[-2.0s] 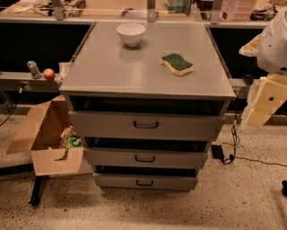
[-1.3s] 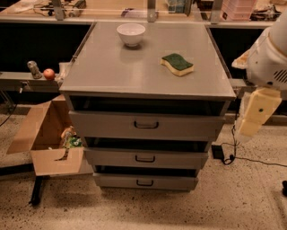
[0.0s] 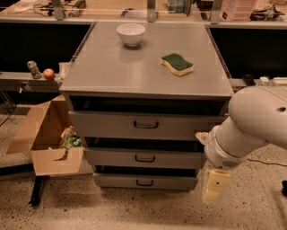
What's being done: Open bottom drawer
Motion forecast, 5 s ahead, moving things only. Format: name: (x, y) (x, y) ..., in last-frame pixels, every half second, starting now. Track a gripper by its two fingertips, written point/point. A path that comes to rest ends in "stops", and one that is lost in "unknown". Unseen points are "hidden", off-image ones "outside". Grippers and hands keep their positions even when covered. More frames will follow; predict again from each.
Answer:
robot gripper with yellow fingers: (196, 135)/(206, 202) (192, 150)/(205, 213) (187, 167)/(203, 223) (184, 180)/(201, 228) (184, 183)/(201, 228) (181, 186)/(199, 228) (176, 190)/(193, 228) (174, 193)/(190, 228) (174, 193)/(188, 228) (173, 190)/(186, 228) (173, 188)/(184, 227)

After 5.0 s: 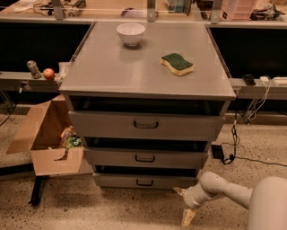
grey drawer with black handle: (145, 178) (145, 178) (145, 178) (145, 178) (145, 178) (145, 178) (145, 179) (145, 181) (145, 186) stops
robot gripper with yellow fingers: (173, 188)/(184, 227) (172, 182)/(181, 221) (170, 177)/(178, 214) (170, 175)/(177, 212) (169, 174)/(175, 210) (169, 173)/(173, 206) (169, 173)/(170, 200) (168, 179)/(168, 195) (168, 186)/(169, 198) (168, 175)/(174, 211) (169, 178)/(175, 215)

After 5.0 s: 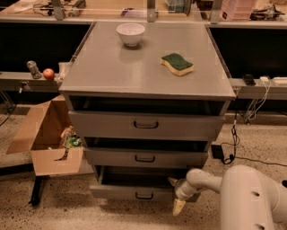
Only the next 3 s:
grey drawer with black handle: (145, 185) (145, 188) (145, 192) (145, 194) (145, 195) stops
robot gripper with yellow fingers: (169, 178)/(175, 215) (169, 189)/(172, 213) (170, 199)/(171, 213) (170, 205)/(171, 217) (170, 207)/(172, 220) (170, 209)/(172, 221) (170, 210)/(172, 222)

